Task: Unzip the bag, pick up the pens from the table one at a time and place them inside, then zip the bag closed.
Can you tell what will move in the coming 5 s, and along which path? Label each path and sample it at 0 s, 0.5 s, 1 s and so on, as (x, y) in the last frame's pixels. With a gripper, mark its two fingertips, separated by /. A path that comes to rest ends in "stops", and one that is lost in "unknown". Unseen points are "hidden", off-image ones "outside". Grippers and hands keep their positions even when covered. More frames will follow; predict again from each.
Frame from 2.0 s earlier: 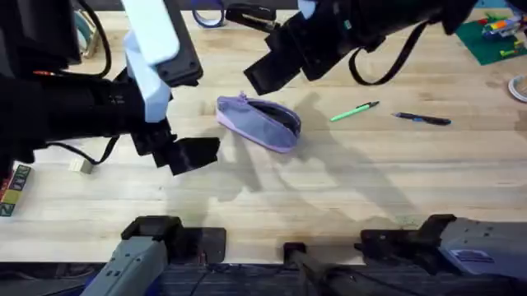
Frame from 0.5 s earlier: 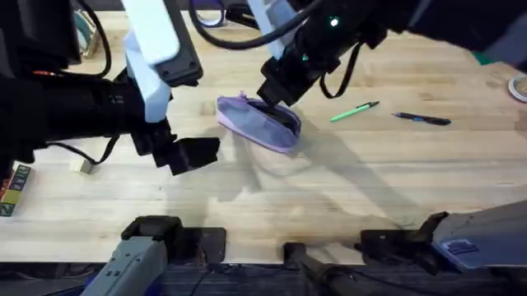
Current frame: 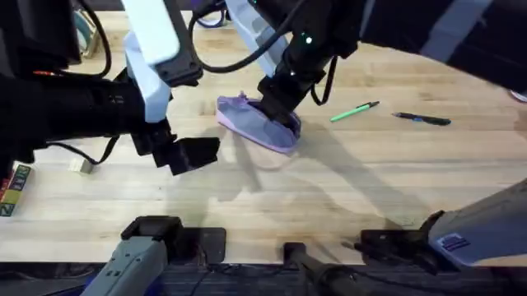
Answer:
robot's right gripper: (271, 113)/(271, 112) (268, 122)/(268, 122) (267, 123)/(267, 122) (257, 138)/(279, 113) (259, 139)/(282, 114) (270, 113)/(299, 90) (288, 41)/(333, 26) outside outside outside outside/(433, 14)

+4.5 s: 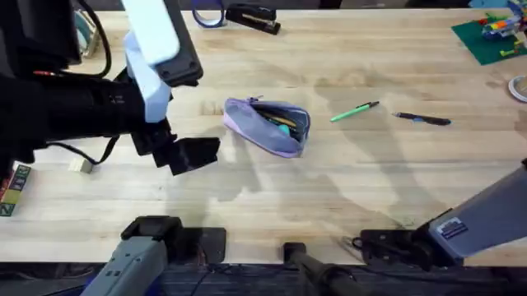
robot's right gripper: outside outside/(433, 14) outside/(433, 15) (396, 15)/(439, 49) (373, 53)/(407, 82) (351, 79)/(377, 107) (341, 90)/(363, 117) (339, 99)/(359, 126) stops

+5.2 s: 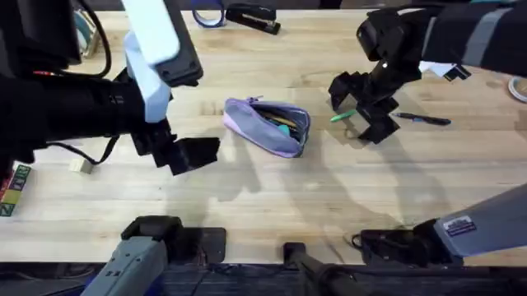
green pen: (354, 112) (354, 112) (354, 112) (354, 112) (353, 109) (344, 90) (324, 75) (306, 84) (296, 99) (289, 114) (292, 123)
robot's right gripper: (338, 109)/(361, 136) (339, 102)/(360, 129) (338, 100)/(359, 127) (345, 110)/(353, 119) (348, 113)/(348, 113) (343, 91)/(343, 91) (321, 82)/(321, 82) (310, 85)/(310, 84) (302, 107)/(302, 107) (294, 122)/(294, 122) (298, 125)/(298, 125)

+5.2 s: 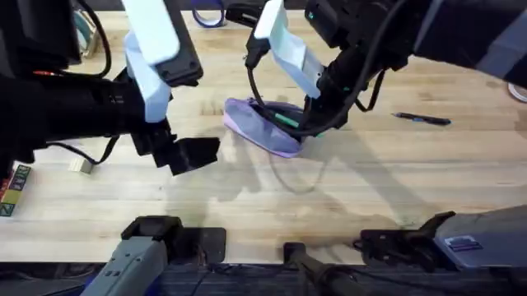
green pen: (293, 123) (282, 123) (270, 127) (269, 130) (268, 132) hidden hidden hidden hidden hidden hidden
robot's right gripper: (300, 128)/(300, 128) (289, 126)/(289, 126) (275, 132)/(276, 132) (274, 141)/(276, 123) (272, 149)/(277, 115) (275, 126)/(283, 86) (328, 73)/(359, 41) (399, 50)/(450, 51) (403, 51)/(453, 56) (441, 60)/(475, 96) (475, 68)/(501, 109)

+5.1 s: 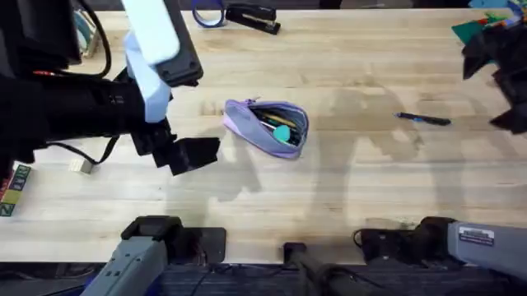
black pen with blue clip: (422, 118) (422, 118) (422, 118) (422, 118) (422, 119) (424, 122) (425, 124) (421, 108) (380, 65) (314, 73) (287, 93)
robot's right gripper: (472, 77)/(496, 118) (451, 90)/(466, 128) (437, 98)/(451, 133) (424, 108)/(439, 140) (418, 111)/(433, 141) (423, 123)/(425, 127) (425, 125)/(425, 125) (424, 110)/(424, 111) (379, 59)/(379, 59) (310, 69)/(311, 69) (289, 104)/(289, 104)

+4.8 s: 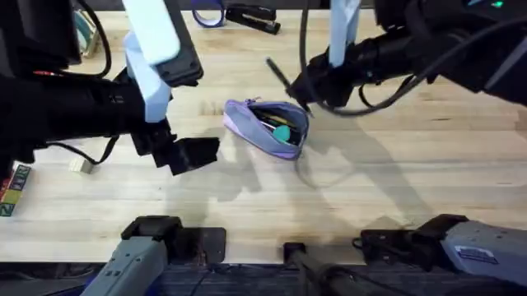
black pen with blue clip: (290, 87) (283, 101) (275, 115) (271, 121) (271, 122) (271, 123) hidden hidden hidden hidden hidden
robot's left gripper: (198, 86)/(218, 136) (198, 86)/(218, 136) (198, 86)/(218, 136) (198, 86)/(218, 136) (198, 86)/(218, 136) (198, 86)/(218, 136) (198, 86)/(218, 136) (198, 86)/(218, 136) (198, 86)/(218, 136) (197, 86)/(217, 136) (183, 77)/(209, 125)
robot's right gripper: (289, 87)/(289, 87) (288, 112)/(288, 112) (278, 128)/(278, 128) (269, 120)/(269, 119) (265, 132)/(272, 108) (263, 137)/(273, 105) (263, 136)/(273, 102) (263, 119)/(275, 77) (258, 113)/(279, 80) (258, 114)/(283, 88) (261, 120)/(286, 94)

